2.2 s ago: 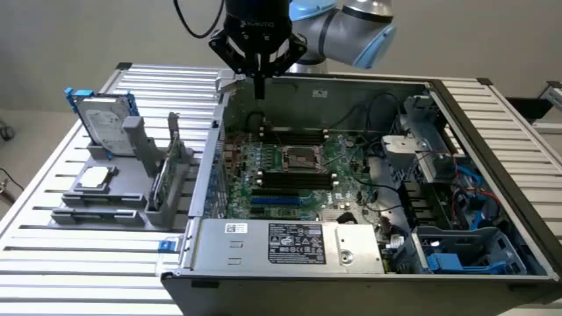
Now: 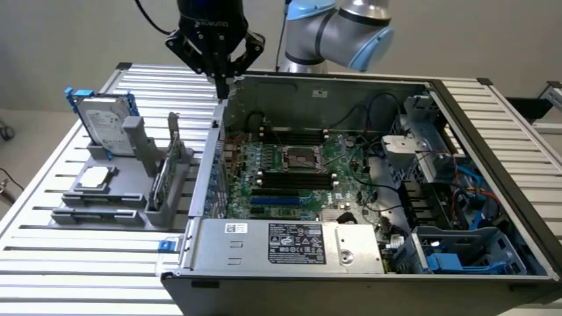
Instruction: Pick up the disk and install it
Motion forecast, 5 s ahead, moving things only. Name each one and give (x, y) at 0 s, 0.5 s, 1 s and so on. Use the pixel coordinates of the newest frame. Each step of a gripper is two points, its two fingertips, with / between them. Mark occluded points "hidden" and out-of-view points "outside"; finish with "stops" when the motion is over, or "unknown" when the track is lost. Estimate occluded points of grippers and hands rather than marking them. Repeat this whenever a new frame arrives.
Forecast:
gripper: (227, 98)/(227, 98) (212, 98)/(212, 98) (197, 98)/(197, 98) (182, 98)/(182, 98) (168, 97)/(167, 97) (154, 95)/(154, 95) (142, 93)/(141, 93) (129, 92)/(129, 92) (117, 90)/(116, 90) (105, 88)/(104, 88) (94, 85)/(94, 85)

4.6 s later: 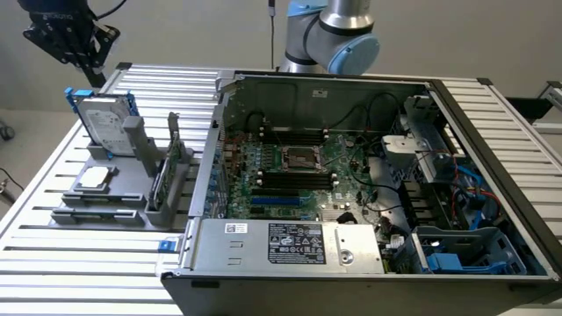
gripper: (102, 87)/(102, 87) (93, 85)/(93, 85) (89, 81)/(88, 81) (86, 79)/(85, 79) stops

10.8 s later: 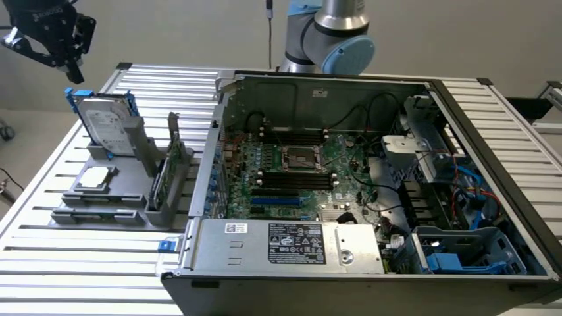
gripper: (79, 83)/(78, 83) (78, 84)/(78, 84) (78, 84)/(78, 84) (79, 84)/(79, 84) (80, 84)/(79, 84) (80, 84)/(80, 84) (81, 84)/(80, 84) (81, 84)/(81, 84) (82, 82)/(82, 82) (85, 78)/(80, 85) (88, 76)/(76, 89)

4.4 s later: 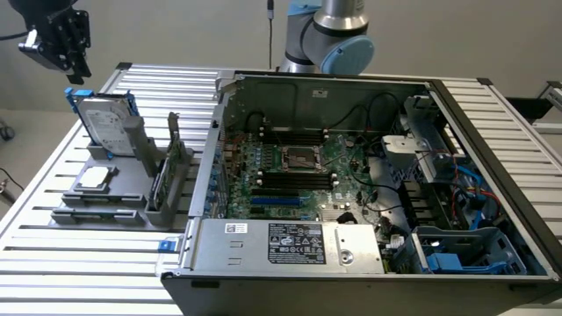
gripper: (85, 79)/(80, 84) (87, 76)/(77, 88) (88, 79)/(77, 92) (90, 83)/(79, 97) (90, 88)/(81, 101) (89, 92)/(80, 105) (90, 95)/(82, 108) (92, 98)/(84, 111) (93, 100)/(85, 113) stops

